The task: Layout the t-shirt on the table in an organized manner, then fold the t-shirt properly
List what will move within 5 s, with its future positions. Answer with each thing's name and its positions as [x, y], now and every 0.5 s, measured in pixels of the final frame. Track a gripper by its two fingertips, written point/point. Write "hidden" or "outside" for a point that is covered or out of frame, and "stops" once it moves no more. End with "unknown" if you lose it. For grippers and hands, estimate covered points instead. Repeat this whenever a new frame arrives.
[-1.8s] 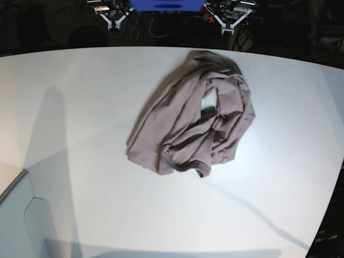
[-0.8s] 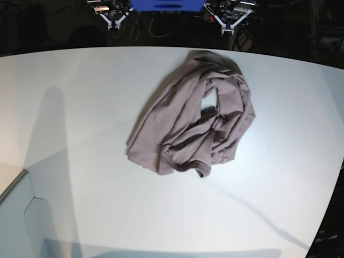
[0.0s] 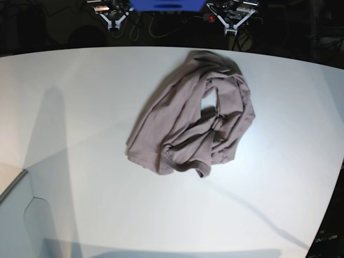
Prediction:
robot's left gripper: [227, 11]/[227, 11] [227, 11]/[227, 11] [232, 11]/[226, 10] [236, 7]/[229, 6] [240, 14]/[233, 12] [238, 35]/[230, 33] [252, 52]/[236, 50] [271, 79]/[253, 85] [265, 84]/[247, 91] [244, 90]/[243, 90] [244, 95]/[244, 95]
robot's right gripper: [121, 6]/[120, 6] [121, 3]/[120, 3] [121, 4]/[120, 4] [121, 4]/[120, 4] [121, 5]/[120, 5] [118, 5]/[117, 5] [114, 5]/[113, 5] [113, 6]/[112, 6] [114, 6]/[113, 6] [112, 11]/[112, 11] [110, 16]/[109, 17]

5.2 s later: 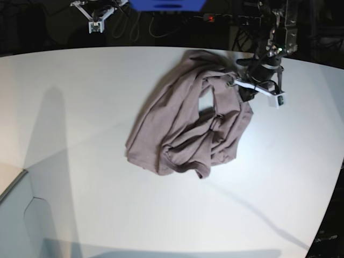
mauve t-shirt: [191, 119] [191, 119] [191, 119] [191, 119] [191, 119] [183, 118] [158, 115] [154, 114] [151, 113] [152, 112] [174, 110]
robot's left gripper: [245, 97]/[244, 97] [246, 97]/[246, 97] [247, 105]/[244, 106] [257, 108]/[234, 114] [258, 116]/[236, 123] [258, 118]/[236, 126] [254, 129]/[232, 138] [236, 144]/[213, 150] [217, 144]/[196, 149] [207, 146]/[206, 146] [272, 129]/[271, 129]
robot's right gripper: [108, 18]/[107, 18] [100, 49]/[99, 49] [137, 120]/[132, 121] [143, 140]/[129, 143] [147, 144]/[130, 147] [124, 138]/[123, 138] [64, 120]/[63, 120] [53, 113]/[45, 111] [55, 113]/[44, 110] [55, 114]/[45, 111] [60, 114]/[49, 110]

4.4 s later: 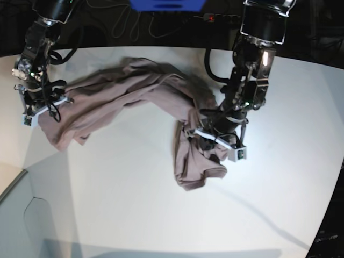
mauve t-shirt: [148, 112] [170, 110] [191, 109] [200, 108] [199, 108] [198, 108] [198, 108] [198, 108] [192, 123] [173, 154] [166, 160]
robot's left gripper: [206, 147]/[205, 147] [248, 141]/[248, 141] [310, 83]/[310, 84] [313, 81]/[312, 84] [319, 83]/[312, 98] [323, 78]/[317, 93] [322, 76]/[317, 91] [322, 77]/[316, 92] [308, 81]/[301, 96] [272, 99]/[262, 112] [268, 106]/[257, 118]
robot's right gripper: [55, 114]/[45, 111] [57, 114]/[47, 111] [61, 114]/[50, 111] [84, 109]/[71, 108] [106, 128]/[89, 129] [182, 137]/[162, 146] [203, 124]/[185, 136] [193, 138]/[192, 138] [174, 184]/[173, 185] [122, 218]/[121, 218] [65, 208]/[60, 208]

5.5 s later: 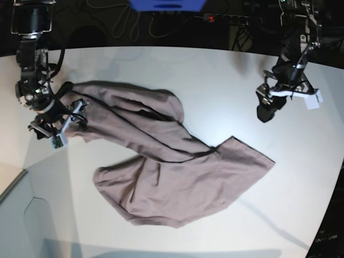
mauve t-shirt: [165, 160] [165, 160] [165, 160] [167, 158] [170, 147] [172, 140] [172, 139] [172, 138] [172, 137] [175, 137] [195, 141]
robot's left gripper: [276, 106]/[264, 118] [275, 104]/[263, 115] [274, 102]/[263, 114] [274, 102]/[263, 114] [310, 97]/[301, 110] [311, 83]/[303, 96] [242, 82]/[230, 93] [221, 75]/[203, 80] [237, 73]/[220, 80] [212, 77]/[211, 77] [286, 119]/[285, 120]
robot's right gripper: [84, 132]/[62, 140] [85, 129]/[65, 135] [83, 132]/[82, 132] [94, 138]/[94, 138] [187, 86]/[187, 87] [228, 58]/[214, 80] [182, 100]/[160, 121] [170, 110]/[147, 129] [170, 109]/[148, 128] [171, 116]/[149, 135] [167, 119]/[146, 136]

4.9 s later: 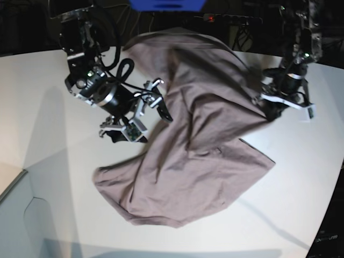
mauve t-shirt: [191, 139] [212, 148] [228, 156] [228, 158] [228, 158] [226, 157] [223, 156] [223, 156] [209, 149] [203, 150] [201, 152]
robot's left gripper: [267, 113]/[267, 113] [325, 167]/[325, 168] [320, 204]/[320, 204] [325, 199]/[317, 210] [314, 108]/[307, 119] [309, 74]/[301, 84] [291, 74]/[283, 84] [290, 73]/[285, 80] [316, 89]/[316, 89] [322, 101]/[322, 101] [325, 97]/[321, 104]
robot's right gripper: [168, 120]/[147, 138] [148, 140]/[127, 153] [127, 157]/[107, 164] [123, 159]/[104, 164] [131, 153]/[120, 156] [116, 150]/[115, 151] [112, 145]/[111, 145] [112, 145]/[111, 145] [88, 140]/[86, 140] [69, 145]/[68, 146] [92, 164]/[90, 164]

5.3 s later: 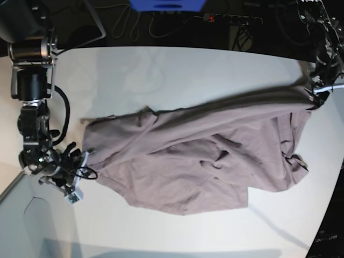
mauve t-shirt: [200, 152] [201, 151] [201, 151] [201, 151] [200, 150] [199, 150] [197, 146] [196, 142] [197, 138] stops
robot's left gripper: [327, 88]/[318, 103] [322, 78]/[313, 94] [309, 88]/[299, 103] [302, 93]/[302, 94] [310, 103]/[310, 104] [309, 105]/[308, 106] [306, 92]/[306, 93] [320, 81]/[319, 81] [321, 68]/[321, 69] [310, 62]/[307, 67] [319, 64]/[315, 74]
robot's right gripper: [88, 172]/[81, 176] [89, 163]/[69, 169] [93, 128]/[73, 134] [100, 130]/[81, 135] [93, 128]/[87, 129] [78, 135]/[77, 136] [78, 119]/[78, 120] [71, 109]/[70, 110] [70, 91]/[69, 92] [82, 89]/[67, 95] [82, 90]/[67, 96]

